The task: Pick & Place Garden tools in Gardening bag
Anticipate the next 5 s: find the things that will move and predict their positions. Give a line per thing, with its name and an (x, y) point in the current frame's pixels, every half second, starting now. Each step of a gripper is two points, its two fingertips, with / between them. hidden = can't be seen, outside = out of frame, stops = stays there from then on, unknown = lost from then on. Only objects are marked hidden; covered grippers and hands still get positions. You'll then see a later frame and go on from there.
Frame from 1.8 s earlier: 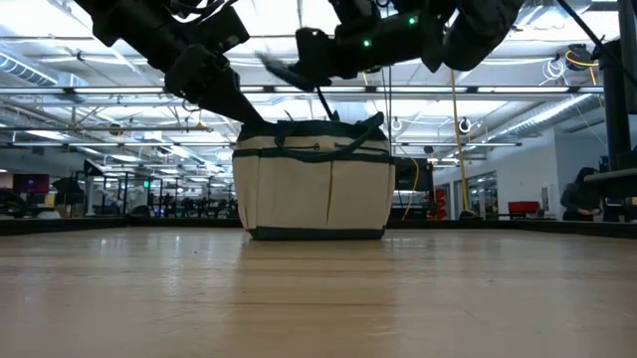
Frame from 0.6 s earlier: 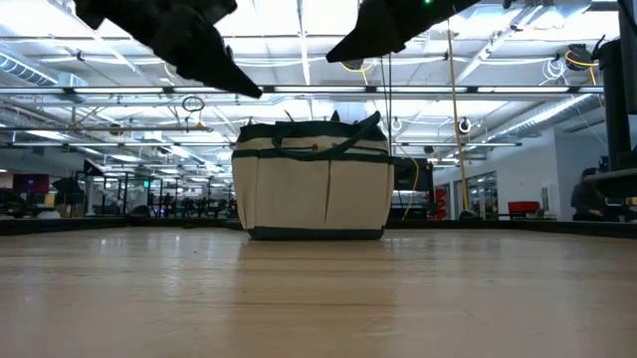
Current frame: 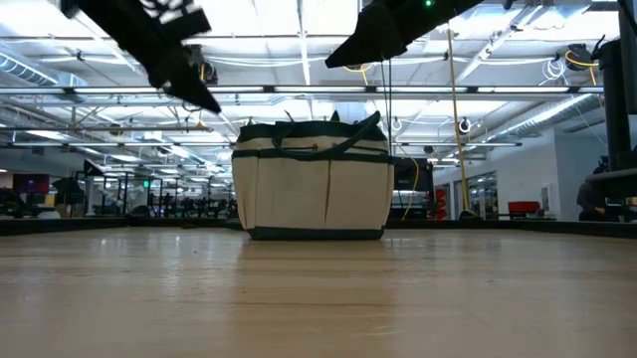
slim garden tool with strap: (251, 226) (251, 226) (251, 226) (251, 226) (249, 225) (241, 182) (232, 87) (273, 15) (335, 24) (331, 96) hidden
robot's left gripper: (220, 104)/(221, 107) (223, 182)/(219, 185) (247, 200)/(246, 202) (242, 228)/(238, 229) (240, 232)/(239, 233) (227, 192)/(226, 192) (214, 99)/(213, 98) (260, 26)/(260, 25) (327, 32)/(328, 32) (329, 100)/(330, 99) (296, 136)/(296, 136)
robot's right gripper: (328, 65)/(332, 62) (327, 65)/(333, 63) (327, 65)/(333, 63) (330, 70)/(335, 68) (330, 71)/(335, 69) (332, 75)/(337, 73) (331, 74)/(338, 74) (332, 75)/(339, 77) (334, 79)/(341, 81) (339, 87)/(346, 89) (339, 87)/(347, 89)

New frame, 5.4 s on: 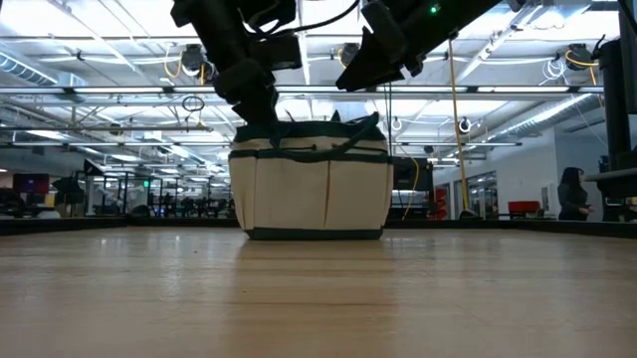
robot's left gripper: (282, 145)/(281, 145) (269, 151)/(267, 151) (267, 144)/(265, 143) (296, 89)/(296, 88) (306, 121)/(306, 120) (298, 137)/(298, 137) (299, 125)/(299, 124) (305, 120)/(306, 119) (350, 99)/(350, 95) (378, 128)/(377, 127) (353, 138)/(352, 139)
robot's right gripper: (339, 87)/(347, 89) (340, 88)/(347, 90) (357, 127)/(364, 125) (346, 113)/(353, 110) (354, 126)/(359, 121) (371, 109)/(364, 100) (379, 138)/(370, 130) (375, 144)/(375, 143) (371, 134)/(371, 134) stops

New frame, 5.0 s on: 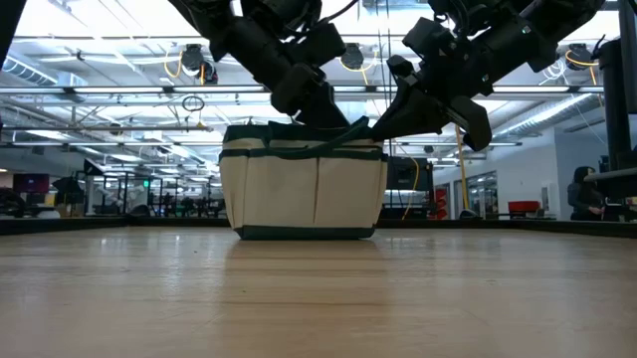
robot's left gripper: (353, 138)/(352, 139) (349, 120)/(349, 121) (291, 98)/(292, 97) (279, 119)/(281, 118) (289, 140)/(289, 139) (290, 139)/(290, 139) (289, 139)/(289, 139) (293, 135)/(293, 135) (293, 143)/(293, 143) (298, 141)/(298, 141) (291, 133)/(292, 132)
robot's right gripper: (373, 136)/(373, 136) (372, 134)/(372, 134) (365, 123)/(361, 117) (361, 105)/(354, 101) (360, 106)/(356, 104) (359, 106)/(357, 105) (356, 100)/(356, 100) (352, 92)/(352, 92) (359, 116)/(359, 116) (348, 89)/(347, 88) (347, 84)/(343, 82)

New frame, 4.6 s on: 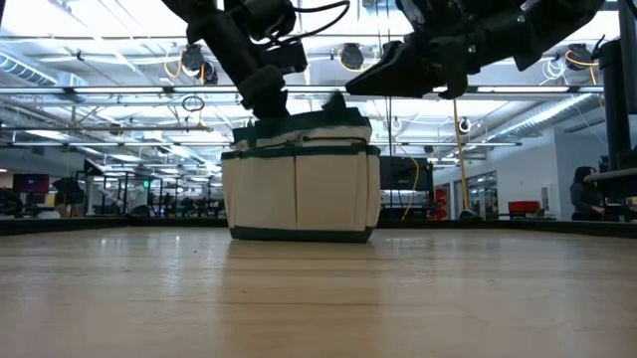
robot's left gripper: (297, 141)/(297, 141) (289, 121)/(289, 121) (262, 65)/(262, 65) (216, 46)/(216, 46) (189, 57)/(189, 56) (176, 67)/(175, 66) (169, 65)/(169, 64) (166, 58)/(166, 57) (155, 50)/(155, 50) (146, 58)/(145, 57) (146, 59)/(145, 58)
robot's right gripper: (349, 91)/(347, 89) (348, 83)/(344, 81) (369, 55)/(369, 58) (401, 45)/(401, 45) (425, 43)/(425, 43) (434, 37)/(434, 37) (456, 41)/(456, 41) (480, 46)/(480, 46) (488, 60)/(488, 60) (496, 60)/(496, 60) (500, 62)/(500, 62)

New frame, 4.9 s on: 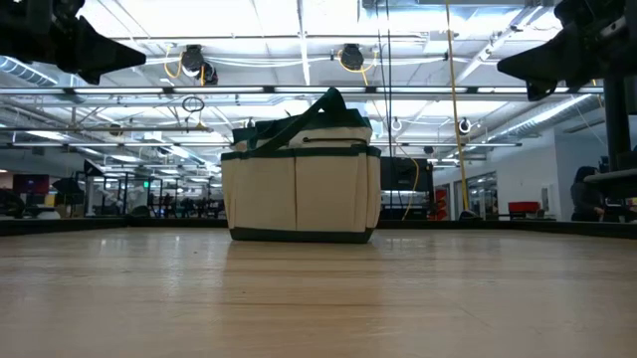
robot's left gripper: (146, 59)/(145, 58) (147, 62)/(147, 61) (158, 72)/(157, 71) (157, 73)/(156, 72) (154, 70)/(153, 69) (154, 76)/(153, 75) (159, 83)/(158, 82) (159, 87)/(158, 86) stops
robot's right gripper: (500, 61)/(500, 61) (501, 61)/(501, 61) (505, 57)/(505, 57) (504, 67)/(504, 67) (506, 70)/(506, 70) (503, 88)/(503, 88) (503, 88)/(503, 88) (499, 94)/(499, 94) stops

